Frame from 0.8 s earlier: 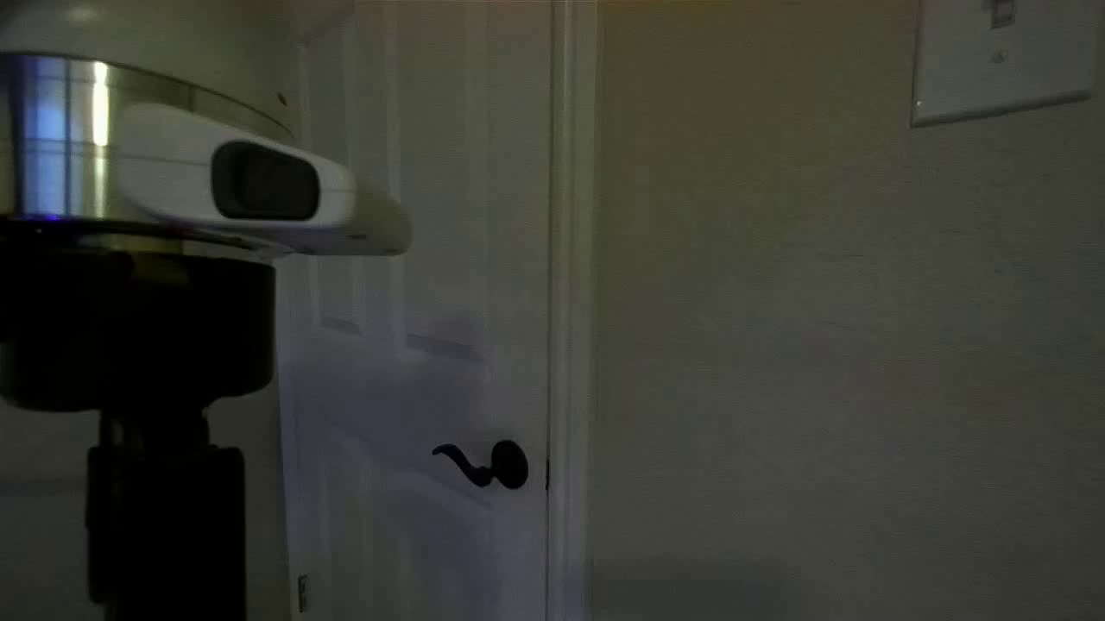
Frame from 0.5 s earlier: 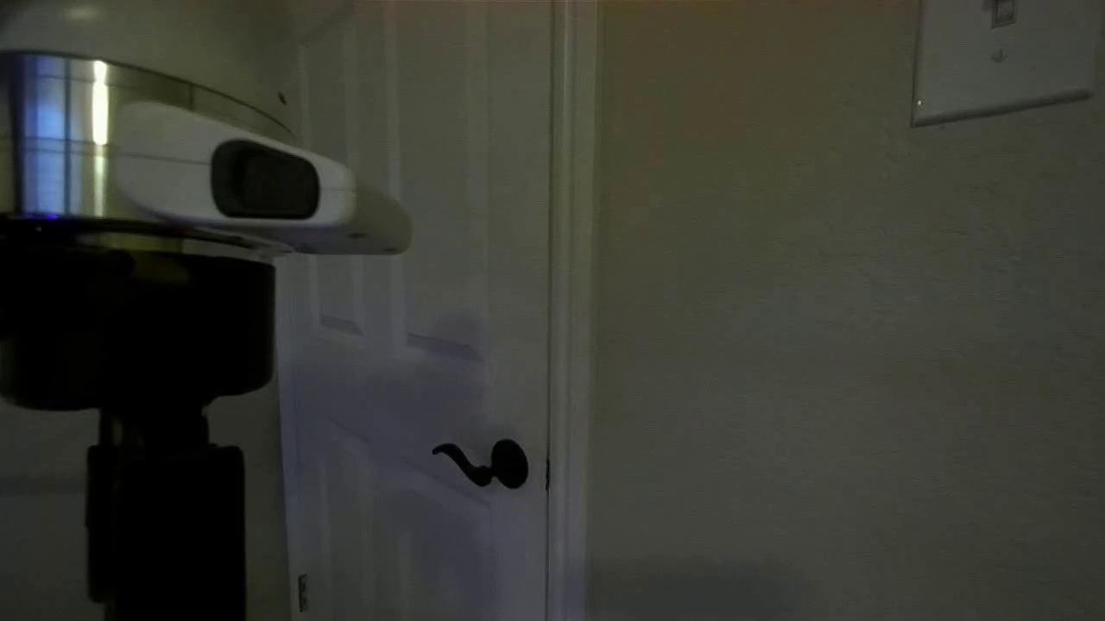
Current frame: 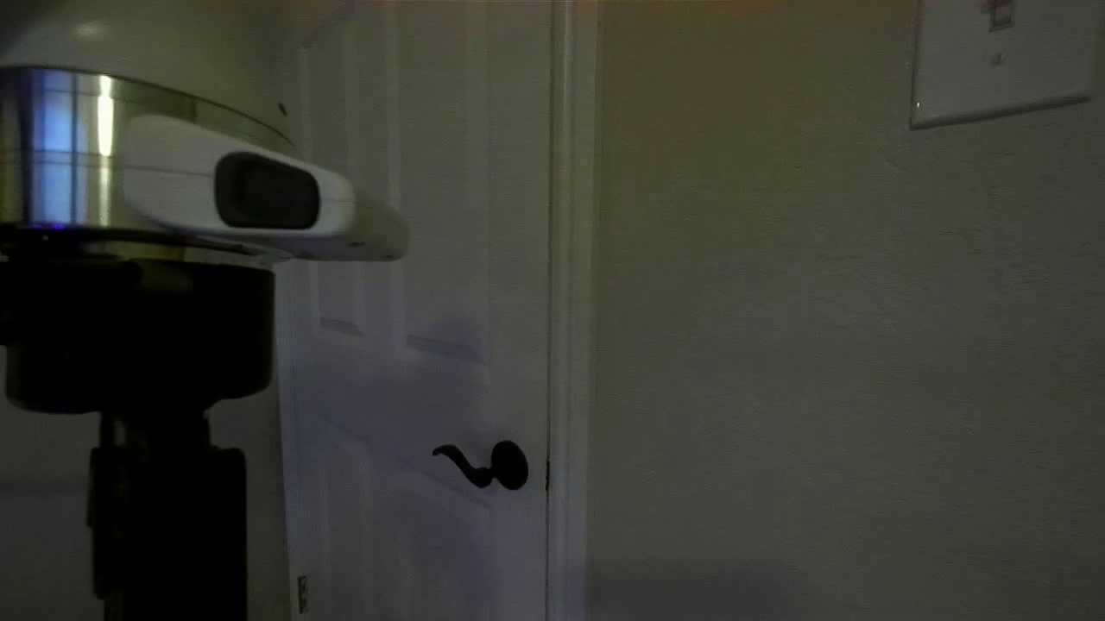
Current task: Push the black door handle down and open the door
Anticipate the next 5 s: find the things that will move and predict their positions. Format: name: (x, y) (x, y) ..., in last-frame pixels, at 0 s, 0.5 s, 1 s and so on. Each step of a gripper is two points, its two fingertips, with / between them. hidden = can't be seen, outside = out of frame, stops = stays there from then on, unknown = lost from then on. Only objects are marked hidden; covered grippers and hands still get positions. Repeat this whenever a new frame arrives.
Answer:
gripper: outside (254, 586)/(206, 524) (368, 499)/(326, 452) (384, 487)/(341, 443) (367, 502)/(344, 451) (362, 507)/(373, 453) (396, 482)/(422, 432) (407, 488)/(436, 439) (435, 478)/(458, 435) (452, 469)/(465, 442) (452, 471)/(462, 453)

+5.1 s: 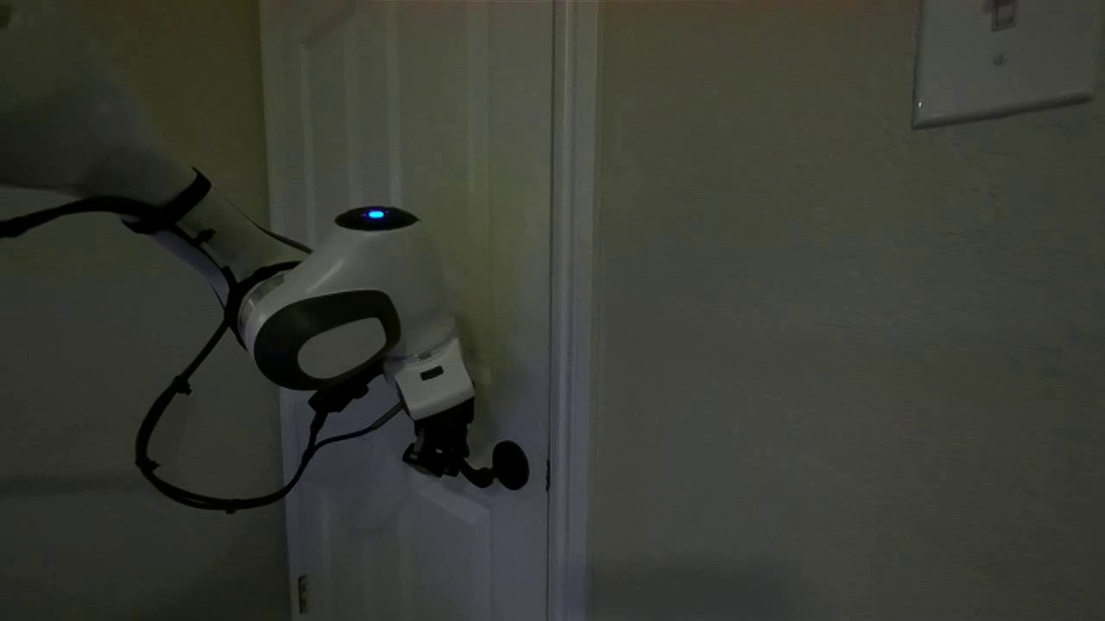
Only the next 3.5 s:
white panelled door: (418, 310) (415, 310) (410, 310) (380, 310) (335, 310) (313, 310) (299, 310) (290, 310)
black door handle: (485, 467) (477, 482) (464, 486) (394, 506) (298, 530) (263, 536) (252, 536) (245, 536)
gripper: (452, 473)/(461, 456) (461, 515)/(464, 507) (451, 515)/(453, 510) (387, 528)/(389, 523) (273, 556)/(296, 521) (189, 578)/(240, 504) (249, 434)/(254, 371) (181, 418)/(159, 354)

